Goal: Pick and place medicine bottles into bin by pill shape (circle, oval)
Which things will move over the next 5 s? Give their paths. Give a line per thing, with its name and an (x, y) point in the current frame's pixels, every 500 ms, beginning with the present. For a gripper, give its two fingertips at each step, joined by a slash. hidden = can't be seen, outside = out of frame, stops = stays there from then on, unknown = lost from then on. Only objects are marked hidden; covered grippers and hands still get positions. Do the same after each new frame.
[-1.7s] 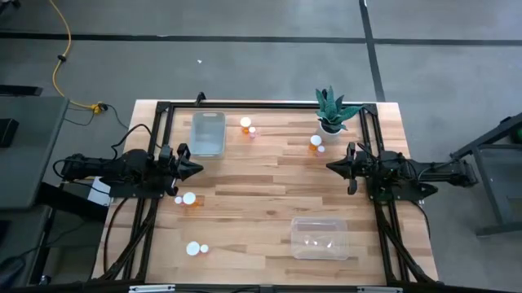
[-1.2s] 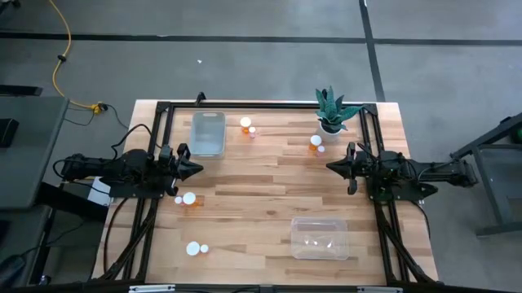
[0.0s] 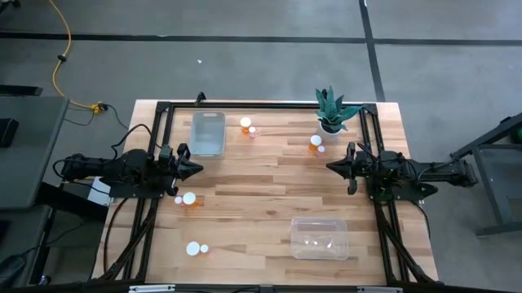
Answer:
robot's left gripper: (203, 169)/(203, 169) (203, 169)/(203, 169) (203, 169)/(203, 169) (195, 148)/(195, 148) (207, 161)/(207, 167) (193, 190)/(191, 203) stops

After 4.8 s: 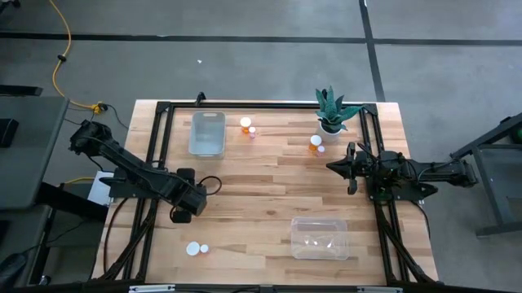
robot's left gripper: (191, 191)/(190, 204) (191, 192)/(190, 203) (202, 171)/(200, 183) (202, 121)/(203, 132) (204, 122)/(206, 131) (207, 120)/(206, 129) (210, 113)/(210, 123) (213, 116)/(213, 125) (213, 114)/(213, 126) (227, 107)/(230, 119) (229, 135)/(230, 146)

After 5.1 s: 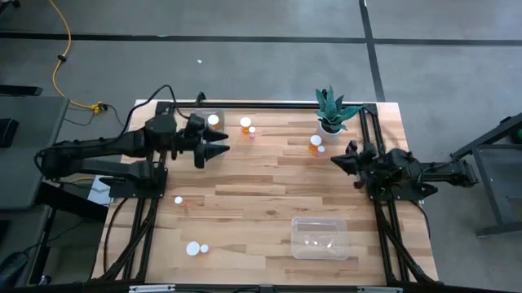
orange pill bottle with white cap: (315, 143) (315, 143) (315, 143) hidden (315, 143) (315, 143) hidden (266, 149) (265, 152) (262, 153) (260, 154)
robot's left gripper: (228, 136)/(230, 147) (230, 138)/(230, 149) (229, 139)/(230, 150) (229, 140)/(230, 151) (230, 141)/(229, 152) (230, 141)/(229, 152) (233, 149)/(235, 161) (252, 148)/(254, 162) (263, 147)/(265, 162) (265, 149)/(266, 164) (265, 151)/(266, 162)
robot's right gripper: (331, 158)/(331, 158) (337, 136)/(337, 136) (310, 149)/(322, 145) (307, 143)/(322, 140) (309, 141)/(322, 139) (308, 142)/(316, 140) (275, 140)/(283, 135) (264, 149)/(270, 143) (261, 156)/(267, 149) (259, 156)/(264, 149) (258, 156)/(262, 149)

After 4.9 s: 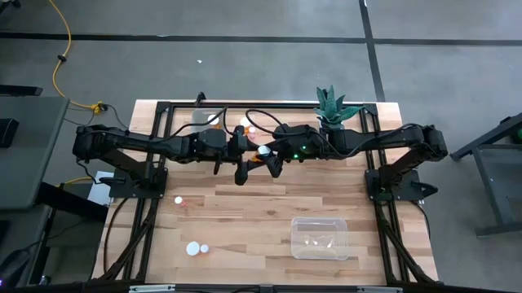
orange pill bottle with white cap: (260, 154) (259, 153) (252, 147) (226, 135) (204, 127) (207, 128) (212, 128) (213, 129) hidden hidden (210, 130)
robot's left gripper: (265, 150)/(266, 163) (265, 152)/(266, 161) (258, 146)/(259, 156) (227, 127)/(231, 135) (204, 127)/(211, 131) (207, 125)/(215, 128) (210, 128)/(217, 131) (209, 129)/(218, 133) (209, 127)/(219, 132) (217, 112)/(225, 120) (228, 148)/(227, 165)
robot's right gripper: (258, 156)/(262, 149) (258, 156)/(263, 149) (255, 148)/(261, 138) (256, 145)/(262, 135) (256, 145)/(262, 134) (256, 144)/(262, 134) (256, 144)/(262, 134) (256, 144)/(262, 134) (256, 144)/(262, 134) (259, 143)/(264, 132) (274, 159)/(278, 146)

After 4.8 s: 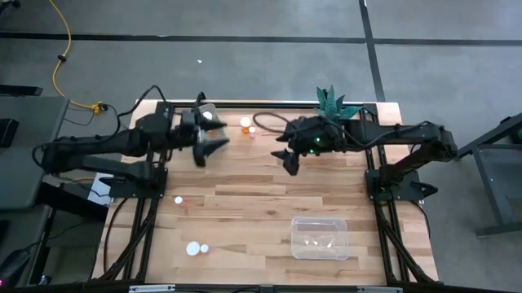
small red pill bottle with white cap: (179, 201) (179, 201) hidden hidden hidden hidden hidden (207, 189) (246, 177) (257, 176) (258, 177)
robot's left gripper: (228, 126)/(230, 140) (216, 160)/(217, 178) (181, 182)/(181, 197) (180, 192)/(178, 207) (179, 195)/(178, 206) (180, 197)/(179, 205) (180, 199)/(180, 205) (207, 185)/(207, 191) (253, 172)/(253, 179) (261, 173)/(261, 180) (261, 173)/(261, 179)
robot's right gripper: (272, 154)/(277, 142) (282, 160)/(286, 147) (282, 159)/(287, 145) (282, 158)/(287, 145) (282, 156)/(287, 143) (282, 156)/(287, 143) (282, 156)/(287, 143) (269, 181)/(271, 169) (260, 184)/(262, 171) stops

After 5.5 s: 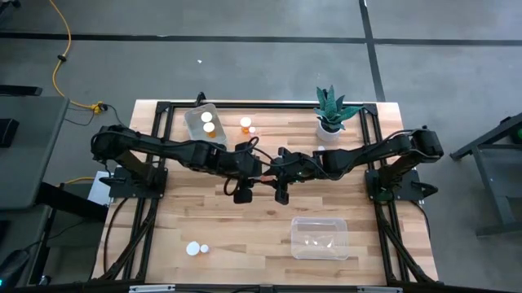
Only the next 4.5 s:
small red pill bottle with white cap: (258, 177) (267, 173) (281, 165) hidden hidden hidden (310, 231) stops
robot's left gripper: (261, 174)/(261, 181) (262, 172)/(262, 181) (256, 163)/(255, 177) (246, 160)/(246, 171) (244, 159)/(244, 169) (244, 158)/(244, 169) (242, 156)/(242, 167) (235, 150)/(233, 161) (232, 187)/(228, 198) (191, 233)/(188, 246)
robot's right gripper: (262, 182)/(263, 176) (267, 179)/(268, 173) (282, 170)/(283, 165) (304, 218)/(305, 213) (313, 235)/(313, 230) (312, 239)/(313, 228) (310, 202)/(313, 189) (288, 168)/(291, 158) stops

